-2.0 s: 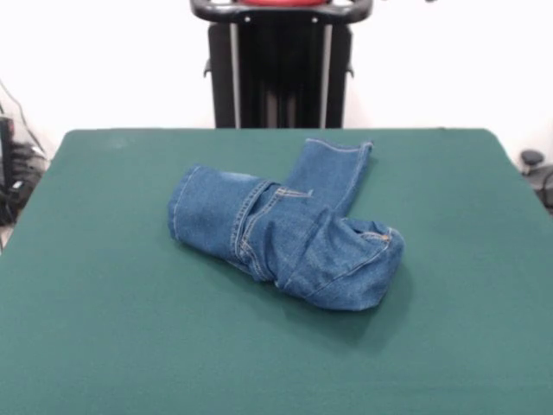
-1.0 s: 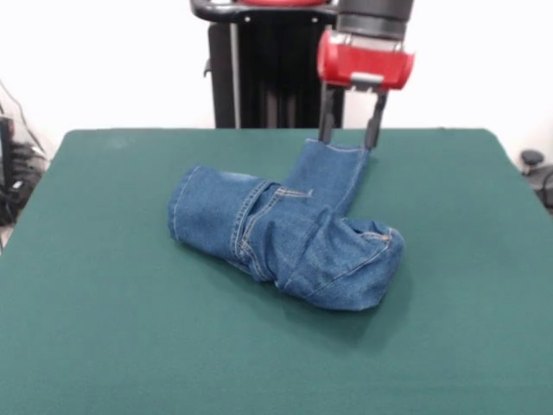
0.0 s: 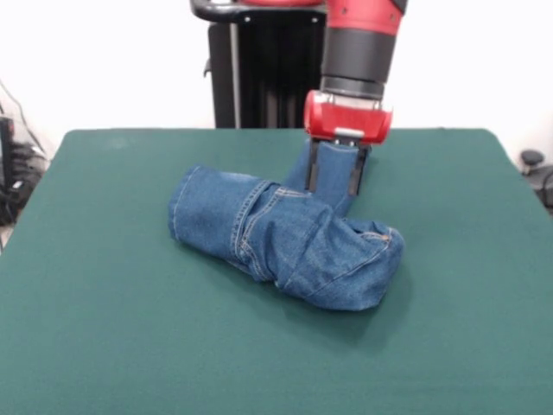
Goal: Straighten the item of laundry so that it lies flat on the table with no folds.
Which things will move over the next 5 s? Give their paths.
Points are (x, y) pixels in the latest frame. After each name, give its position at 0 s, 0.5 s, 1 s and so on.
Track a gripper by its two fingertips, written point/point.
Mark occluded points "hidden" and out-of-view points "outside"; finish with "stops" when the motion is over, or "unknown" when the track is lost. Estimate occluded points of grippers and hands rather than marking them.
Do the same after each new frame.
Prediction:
gripper: (348, 194)/(317, 190) (346, 211)/(315, 207) (372, 177)/(340, 171) (412, 118)/(376, 109) (340, 138)/(305, 128) (351, 158)/(320, 153) (374, 144)/(346, 140) (367, 152)/(338, 148) (350, 184)/(322, 179) (349, 205)/(322, 201) (349, 204)/(322, 200)

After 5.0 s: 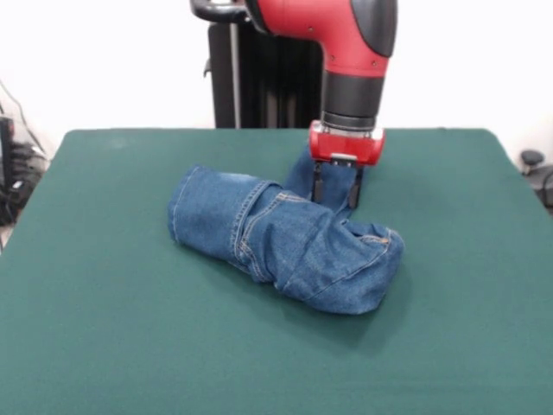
blue denim jeans: (291, 233) (293, 233) (293, 233) (296, 229) (303, 221) (310, 216) stops
gripper: (349, 204)/(322, 200) (343, 202)/(337, 201) (341, 202)/(341, 202) (342, 202)/(342, 202) (379, 192)/(353, 188) (397, 176)/(373, 170) (431, 129)/(409, 123) (439, 108)/(418, 101) (440, 103)/(419, 97) (435, 109)/(413, 103) (426, 96)/(404, 89)

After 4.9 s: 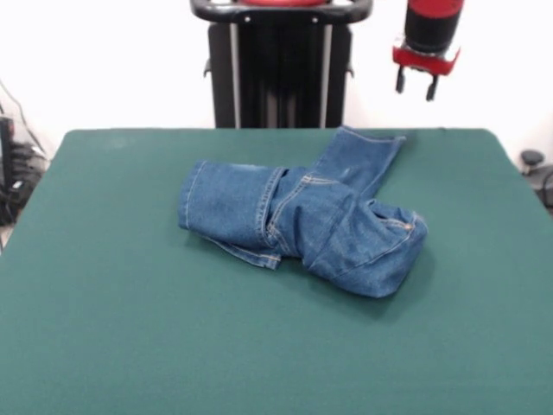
gripper: (428, 100)/(406, 93) (422, 99)/(400, 92) (412, 115)/(390, 108) (395, 143)/(374, 135) (395, 143)/(374, 136) (395, 143)/(374, 136) (396, 142)/(374, 134) (400, 127)/(379, 119) (400, 115)/(379, 107) (395, 114)/(373, 105) (390, 112)/(367, 104)

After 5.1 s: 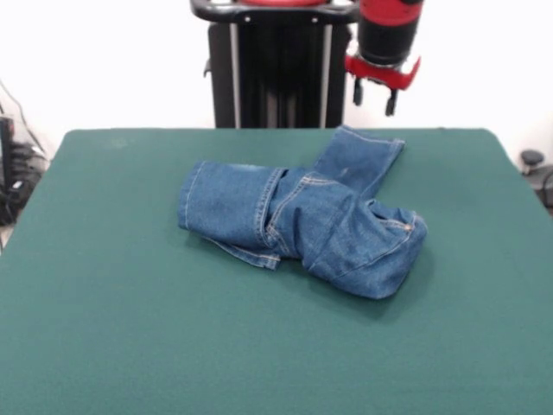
gripper: (385, 113)/(362, 105) (364, 119)/(341, 111) (339, 124)/(316, 116) (308, 140)/(285, 131) (280, 167)/(258, 158) (271, 181)/(249, 173) (272, 181)/(249, 173) (277, 175)/(254, 167) (291, 146)/(265, 138) (287, 139)/(260, 130) (275, 165)/(247, 156)

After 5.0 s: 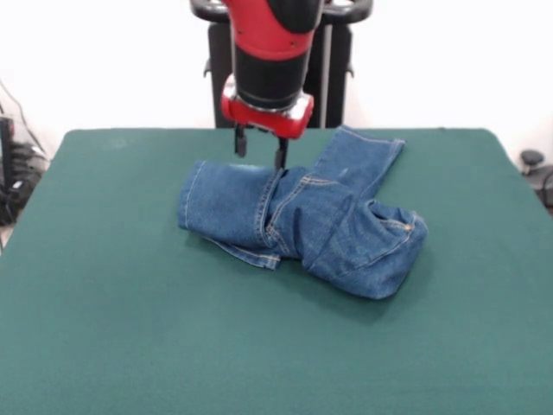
blue denim jeans: (311, 216) (309, 220) (308, 220) (308, 220) (309, 220) (311, 220) (320, 205) (325, 186) (327, 178) (334, 133) (344, 82)
gripper: (275, 165)/(247, 156) (267, 203)/(239, 194) (268, 228)/(241, 218) (260, 227)/(254, 225) (256, 228)/(256, 228) (260, 207)/(260, 207) (293, 141)/(293, 141) (307, 116)/(307, 116) (311, 110)/(311, 110) (335, 50)/(335, 50) outside

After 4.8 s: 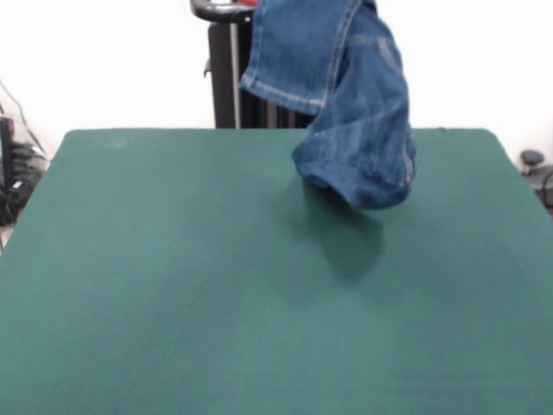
blue denim jeans: (341, 90) (347, 71) (351, 47) (335, 27) (301, 13) (298, 7) (304, 32) (304, 115) (312, 175) (319, 185) (307, 236)

